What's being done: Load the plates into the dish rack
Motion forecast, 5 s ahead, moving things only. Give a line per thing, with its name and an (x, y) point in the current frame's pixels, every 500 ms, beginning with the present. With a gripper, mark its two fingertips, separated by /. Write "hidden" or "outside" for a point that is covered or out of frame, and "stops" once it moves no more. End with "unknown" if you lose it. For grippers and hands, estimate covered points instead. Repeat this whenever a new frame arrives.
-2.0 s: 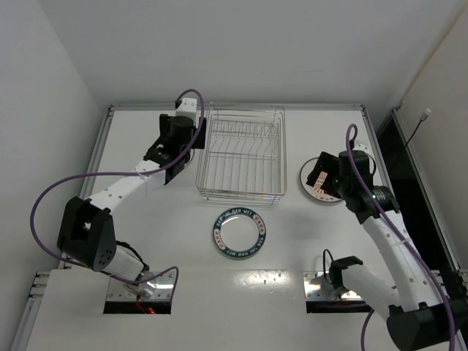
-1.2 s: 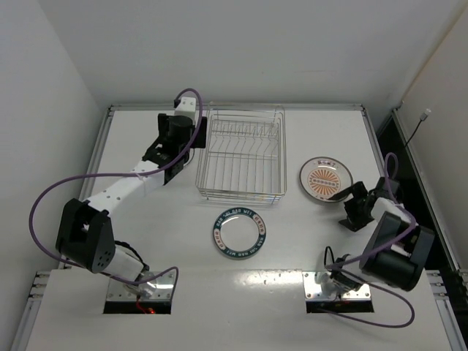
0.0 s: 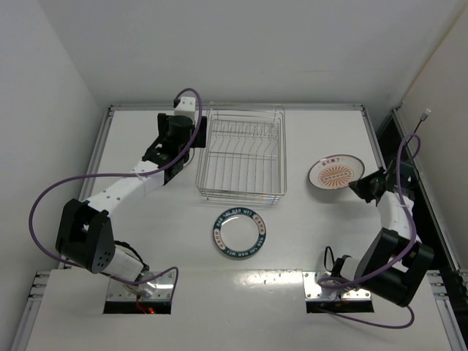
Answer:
orange sunburst plate: (336, 172) (324, 184) (321, 188) (323, 187) (324, 185) (326, 182) (309, 150) (291, 125) (279, 124) (275, 129) (274, 129)
robot's right gripper: (351, 184)/(351, 184) (339, 204)/(339, 204) (335, 209)/(335, 209) (331, 208)/(332, 212) (332, 206)/(332, 206) (338, 199)/(338, 199) (344, 142)/(344, 142) (311, 128)/(312, 129) (293, 124)/(293, 124) (285, 127)/(286, 127) (281, 129)/(286, 130)

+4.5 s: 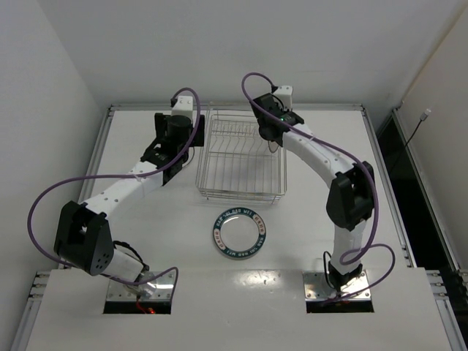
white plate with thin dark rim: (172, 153) (172, 153) (172, 153) (173, 153) (174, 152) (171, 147) (171, 122) (196, 119) (234, 140) (250, 133) (268, 117)
robot's left gripper: (170, 128)/(196, 129) (168, 128)/(194, 129) (157, 138)/(182, 134) (141, 164)/(154, 147) (155, 158)/(159, 150) (159, 156)/(159, 156) (141, 121)/(141, 121) (175, 119)/(175, 119) (215, 133)/(215, 133) (217, 126)/(220, 128) (178, 127)/(195, 123)
robot's right gripper: (285, 128)/(286, 128) (282, 129)/(287, 130) (293, 179)/(306, 180) (278, 197)/(293, 198) (277, 195)/(292, 196) (276, 197)/(292, 198) (269, 191)/(284, 191) (252, 167)/(267, 162) (251, 144)/(265, 142) (268, 126)/(268, 126) (288, 114)/(288, 114)

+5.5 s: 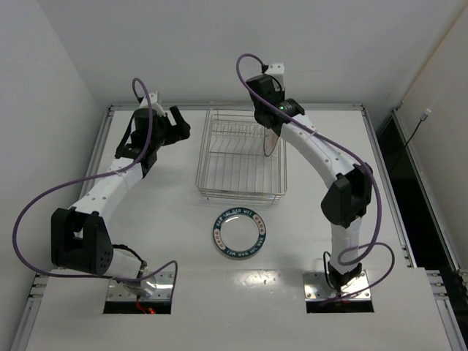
plate with green lettered rim: (239, 233) (239, 233) (239, 233) (239, 233) (239, 233) (239, 233) (237, 229) (236, 228) (252, 174) (276, 96) (263, 114)
robot's left gripper: (170, 130)/(189, 126) (170, 130)/(189, 126) (171, 130)/(190, 127) (173, 132)/(191, 128) (177, 128)/(195, 126) (181, 125)/(200, 125) (176, 124)/(196, 124) (169, 126)/(190, 124) (157, 125)/(180, 122) (153, 127)/(176, 122) (153, 128)/(176, 123)
robot's right gripper: (278, 107)/(278, 107) (276, 117)/(276, 117) (272, 128)/(274, 127) (277, 116)/(294, 116) (276, 208)/(290, 212) (269, 236)/(279, 248) (257, 241)/(257, 241) (257, 242)/(257, 242) (288, 161)/(288, 161) (291, 105)/(291, 105) (274, 121)/(274, 121)

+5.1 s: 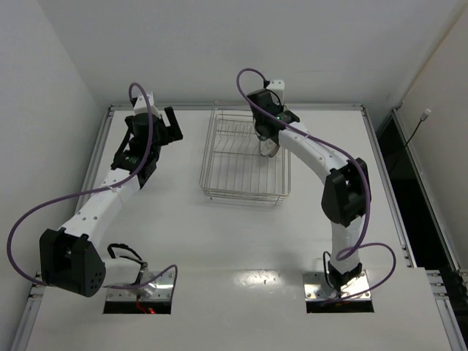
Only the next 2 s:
plate with green lettered rim: (261, 117) hidden hidden (258, 132) (259, 133)
robot's right gripper: (274, 120)/(274, 120) (281, 118)/(281, 118) (273, 128)/(273, 128) (263, 134)/(275, 135) (279, 153)/(306, 154)

